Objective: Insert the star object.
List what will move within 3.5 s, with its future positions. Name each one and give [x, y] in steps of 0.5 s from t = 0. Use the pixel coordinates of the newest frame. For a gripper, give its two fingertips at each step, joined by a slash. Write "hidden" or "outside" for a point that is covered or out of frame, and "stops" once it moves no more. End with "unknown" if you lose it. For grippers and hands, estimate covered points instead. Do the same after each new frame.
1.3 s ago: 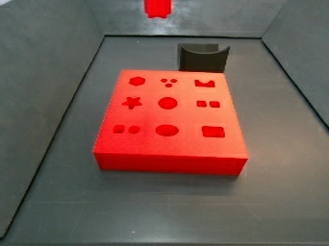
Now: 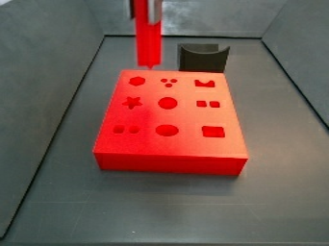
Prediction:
red star peg: [148, 28] [134, 55] [131, 67] [130, 74] [130, 80] [133, 86] [137, 94] [145, 100]
red block with shaped holes: [171, 118] [171, 118] [171, 118] [171, 118] [171, 118] [174, 120] [176, 120] [184, 123]
robot gripper: [132, 19]/[153, 24] [119, 47]/[137, 53] [116, 62]/[133, 67] [116, 69]/[131, 75] [116, 72]/[132, 79] [119, 76]/[134, 84] [124, 89]/[137, 96] [134, 97]/[147, 104]

